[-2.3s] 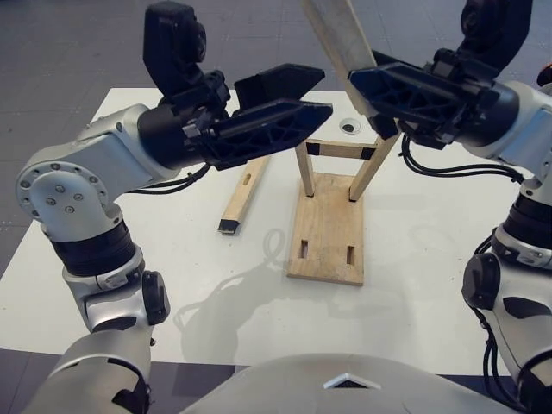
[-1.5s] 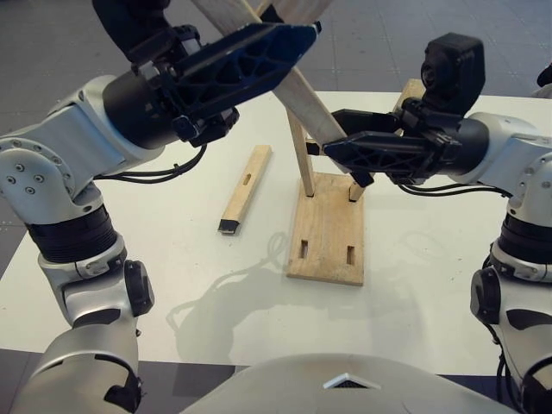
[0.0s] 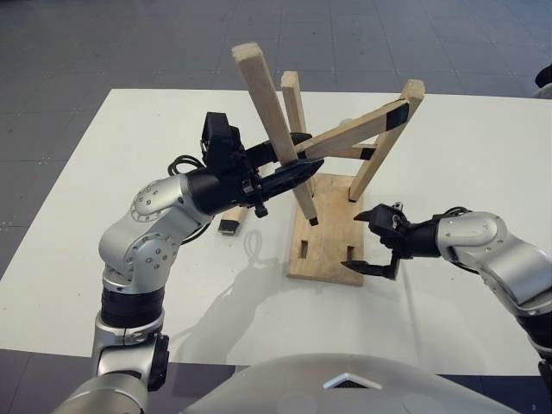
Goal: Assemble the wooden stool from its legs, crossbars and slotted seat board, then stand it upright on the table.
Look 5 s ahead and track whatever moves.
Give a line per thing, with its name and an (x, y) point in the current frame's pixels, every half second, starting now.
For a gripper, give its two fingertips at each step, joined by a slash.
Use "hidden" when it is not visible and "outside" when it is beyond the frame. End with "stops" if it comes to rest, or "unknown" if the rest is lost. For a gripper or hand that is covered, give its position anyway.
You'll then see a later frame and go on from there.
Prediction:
slotted wooden seat board: (328, 228) (328, 228) (331, 229) (343, 229) (341, 229) (339, 229) (339, 229) (342, 227) (341, 227) (337, 227) (334, 228)
wooden leg: (299, 140) (299, 140) (298, 143) (291, 151) (290, 150) (288, 150) (289, 148) (296, 145) stops
wooden leg: (384, 143) (384, 143) (382, 142) (373, 135) (372, 135) (370, 135) (371, 135) (378, 135) (377, 135) (378, 137) (378, 140)
wooden crossbar with black ends: (341, 150) (341, 150) (339, 151) (333, 153) (331, 153) (330, 153) (330, 152) (337, 150) stops
wooden leg: (278, 135) (276, 150) (280, 168) (297, 194) (291, 207) (284, 219) (284, 227) (298, 227) (295, 225) stops
wooden crossbar with black ends: (352, 131) (349, 146) (347, 164) (360, 191) (351, 199) (343, 207) (342, 214) (358, 220) (356, 219) (354, 225) (352, 230)
left gripper: (324, 160)/(311, 136) (322, 174)/(311, 149) (321, 189)/(311, 165) (333, 214)/(325, 191) (327, 225)/(319, 201) (321, 236)/(313, 211) (321, 243)/(313, 218) (333, 245)/(326, 220) (331, 245)/(324, 219) (327, 247)/(323, 221) (324, 249)/(321, 223)
right gripper: (341, 263)/(354, 218) (351, 264)/(360, 216) (353, 254)/(362, 207) (366, 247)/(373, 201) (366, 247)/(373, 199) (365, 246)/(373, 198) (365, 246)/(374, 197) (365, 242)/(375, 196) (359, 223)/(376, 183) (367, 206)/(391, 174) (374, 190)/(406, 165)

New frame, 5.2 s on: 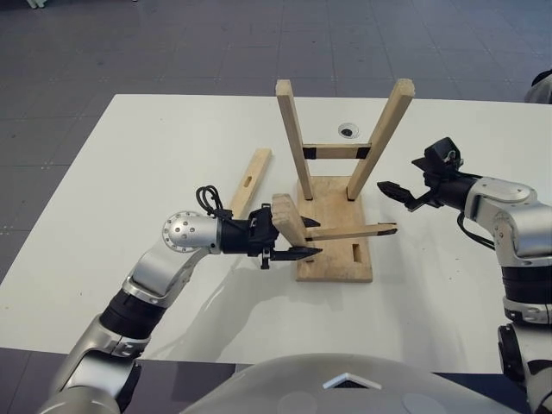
slotted wooden seat board: (332, 228) (328, 220) (324, 217) stops
wooden leg: (296, 142) (290, 136) (286, 133) (282, 130) stops
wooden leg: (379, 141) (371, 134) (367, 130) (362, 128) (361, 127) stops
wooden crossbar with black ends: (336, 152) (329, 144) (326, 141) (322, 139) (321, 139) stops
wooden leg: (292, 227) (288, 216) (285, 214) (279, 210) stops
wooden crossbar with black ends: (351, 232) (346, 222) (341, 217) (336, 213) stops
wooden leg: (246, 189) (246, 189) (246, 189) (246, 189) hidden hidden hidden (246, 189) (246, 189) (248, 188) (197, 115)
left gripper: (323, 250)/(321, 224) (318, 241)/(316, 215) (291, 264)/(285, 233) (228, 153)/(196, 106) (276, 145)/(245, 110) (325, 137)/(294, 114) (373, 129)/(342, 118) (217, 126)/(179, 126) (248, 214)/(210, 210) (246, 217)/(219, 210) (202, 134)/(175, 130)
right gripper: (377, 184)/(411, 161) (353, 241)/(377, 209) (346, 242)/(368, 206) (341, 235)/(362, 204) (340, 235)/(362, 204) (340, 234)/(362, 204) (340, 234)/(362, 204) (340, 232)/(363, 204) (357, 185)/(394, 173) (402, 119)/(447, 120) (430, 70)/(479, 78)

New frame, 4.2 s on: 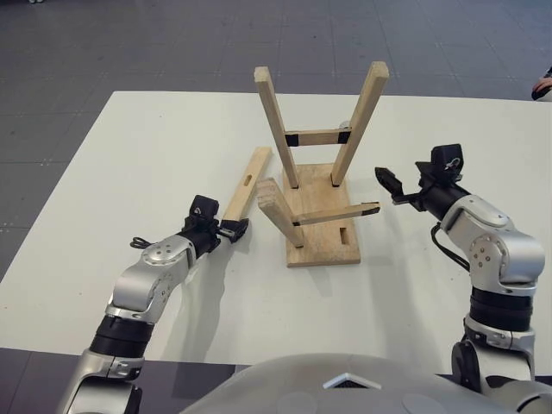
wooden leg: (280, 212) (280, 212) (279, 212) (279, 212) (279, 212) (279, 212) (277, 211) (276, 207) (275, 204) (272, 201) (268, 200)
wooden crossbar with black ends: (336, 213) (335, 213) (337, 214) (337, 214) (337, 214) (337, 214) (336, 213) (334, 211) (332, 208) (328, 207) (324, 207)
wooden leg: (247, 189) (248, 188) (146, 41) (283, 3) (328, 6) (339, 8) (375, 19) (416, 80) (458, 141) (409, 173) (395, 186)
left gripper: (248, 219)/(213, 213) (245, 215)/(222, 208) (159, 55)/(125, 53) (297, 24)/(262, 3) (334, 41)/(300, 14) (316, 65)/(286, 34) (263, 118)/(241, 72) (274, 189)/(249, 157) (285, 260)/(258, 242) (272, 255)/(246, 237) (269, 254)/(243, 235)
right gripper: (375, 168)/(416, 163) (420, 86)/(468, 92) outside outside outside outside outside outside (423, 163)/(427, 151) (375, 200)/(376, 182) (365, 211)/(366, 190)

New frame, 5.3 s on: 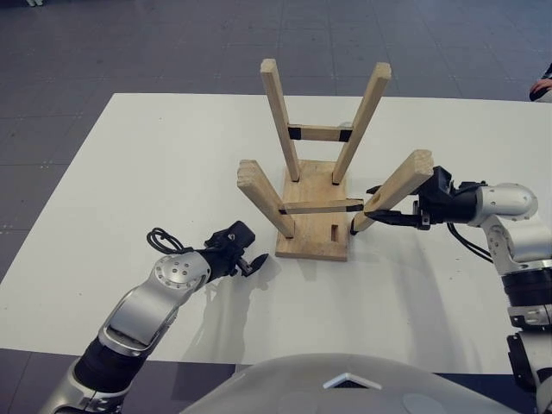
slotted wooden seat board: (314, 210) (310, 213) (308, 215) (306, 216) (305, 217) (304, 217) (300, 210) (298, 195) stops
wooden leg: (281, 123) (284, 123) (285, 125) (284, 126) (279, 127) (273, 128) (269, 123) (273, 109) (273, 107) (272, 108) (265, 108)
wooden leg: (361, 124) (363, 129) (364, 132) (361, 134) (357, 134) (352, 133) (346, 126) (346, 115) (346, 113) (344, 113) (338, 110)
wooden crossbar with black ends: (320, 134) (322, 136) (323, 139) (321, 140) (317, 140) (311, 141) (307, 134) (308, 121) (309, 119) (307, 118) (300, 117)
wooden leg: (266, 199) (259, 199) (253, 199) (251, 200) (248, 202) (248, 205) (245, 197) (244, 173) (245, 172) (244, 172) (240, 174)
wooden crossbar with black ends: (322, 207) (315, 210) (310, 213) (307, 214) (306, 215) (305, 216) (301, 207) (296, 185) (296, 184) (295, 185) (290, 185)
wooden leg: (392, 191) (392, 182) (386, 199) (384, 211) (372, 213) (365, 210) (357, 200) (348, 182) (348, 179) (346, 180) (341, 177)
left gripper: (268, 254)/(242, 235) (267, 252)/(241, 233) (265, 250)/(240, 231) (263, 249)/(238, 231) (262, 249)/(237, 231) (262, 248)/(238, 231) (236, 194)/(203, 181) (172, 57)/(116, 56) (326, 164)/(292, 142) (317, 187)/(288, 167) (309, 189)/(282, 171)
right gripper: (364, 214)/(367, 191) (357, 209)/(358, 184) (351, 222)/(354, 197) (347, 232)/(351, 207) (337, 236)/(342, 210) (332, 234)/(335, 208) (327, 225)/(332, 200) (320, 205)/(329, 181) (320, 203)/(329, 179) (319, 203)/(326, 179) (316, 202)/(320, 179)

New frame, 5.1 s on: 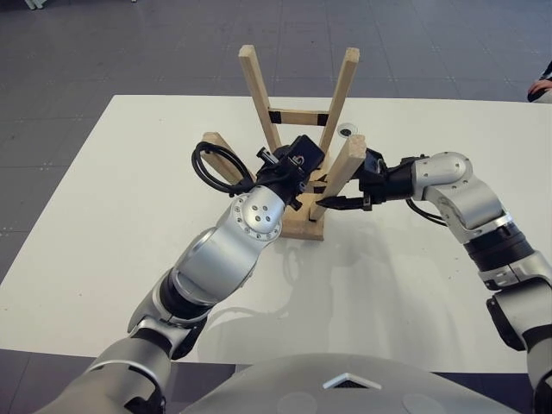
wooden leg: (263, 108) (259, 108) (260, 107) (265, 107) (265, 109) (266, 111) (267, 111) (268, 112) (273, 108) (276, 105) (266, 109)
wooden leg: (336, 109) (332, 108) (332, 107) (338, 108) (342, 110) (344, 112) (345, 112) (345, 114) (349, 113) (351, 112) (343, 108)
wooden crossbar with black ends: (298, 117) (294, 117) (295, 116) (301, 116) (302, 119) (304, 121) (305, 122) (306, 122) (310, 120) (313, 117) (304, 118)
wooden leg: (239, 174) (236, 173) (238, 171) (246, 171) (246, 177) (247, 178) (247, 179) (248, 179) (255, 174) (260, 171) (252, 176)
wooden crossbar with black ends: (289, 185) (286, 184) (289, 183) (297, 184) (300, 191) (300, 194) (300, 194) (300, 194) (306, 191) (310, 188) (304, 189)
wooden leg: (340, 176) (337, 174) (338, 173) (345, 174) (351, 182) (352, 185) (352, 185) (352, 185) (357, 184) (360, 182) (356, 178)
left gripper: (307, 188)/(281, 171) (161, 120)/(124, 121) (143, 123)/(110, 130) (274, 203)/(257, 199) (314, 225)/(299, 216) (305, 238)/(290, 228) (310, 234)/(291, 225) (314, 231)/(294, 223) (316, 231)/(296, 222) (315, 232)/(296, 223) (306, 246)/(289, 236)
right gripper: (316, 202)/(318, 179) (314, 200)/(317, 177) (315, 199)/(319, 175) (322, 200)/(327, 176) (333, 230)/(335, 208) (374, 195)/(392, 170) (388, 39)/(422, 34) (333, 54)/(367, 49) (319, 92)/(354, 74) (333, 112)/(368, 87) (377, 101)/(411, 91)

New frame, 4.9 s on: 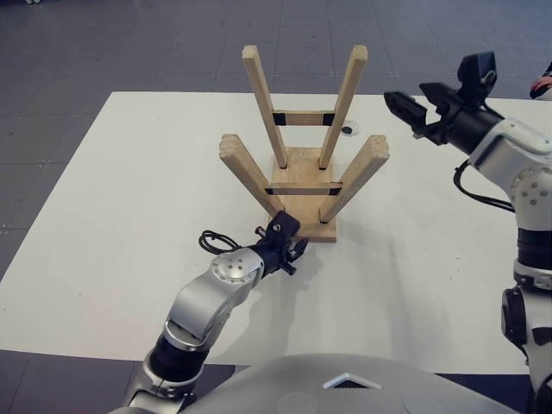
slotted wooden seat board: (304, 193) (304, 193) (316, 205) (329, 212) (329, 210) (329, 210) (329, 210) (327, 213) (322, 218) (320, 224) (317, 256)
wooden leg: (266, 109) (268, 109) (327, 120) (373, 125) (362, 117) (362, 117) (361, 118) (361, 121) (364, 129) (365, 139) (364, 174)
wooden leg: (342, 108) (344, 108) (383, 148) (409, 179) (411, 169) (411, 169) (411, 169) (408, 173) (398, 189) (395, 195) (394, 197)
wooden crossbar with black ends: (304, 118) (305, 118) (351, 140) (383, 155) (378, 150) (378, 150) (377, 151) (376, 154) (371, 165) (370, 172) (370, 189)
wooden leg: (252, 176) (254, 177) (256, 152) (268, 139) (263, 144) (263, 144) (262, 145) (261, 145) (258, 142) (260, 148) (265, 175)
wooden crossbar with black ends: (304, 189) (305, 189) (286, 179) (282, 174) (284, 179) (284, 179) (283, 179) (279, 179) (270, 179) (269, 181) (267, 191)
wooden leg: (355, 178) (357, 178) (313, 195) (291, 206) (307, 210) (307, 210) (306, 210) (299, 212) (274, 213) (266, 211) (258, 201)
left gripper: (307, 240)/(289, 229) (300, 273)/(287, 260) (279, 241)/(266, 229) (261, 217)/(246, 206) (236, 194)/(214, 171) (305, 221)/(279, 170) (322, 218)/(297, 183) (319, 211)/(297, 188) (290, 214)/(270, 186) (281, 210)/(261, 182) (269, 185)/(253, 163)
right gripper: (385, 93)/(419, 85) (345, 130)/(378, 119) (298, 150)/(329, 129) (270, 160)/(299, 133) outside outside (500, 73)/(510, 40) (480, 137)/(485, 96) (424, 198)/(408, 153) (385, 209)/(375, 179) (381, 192)/(368, 181)

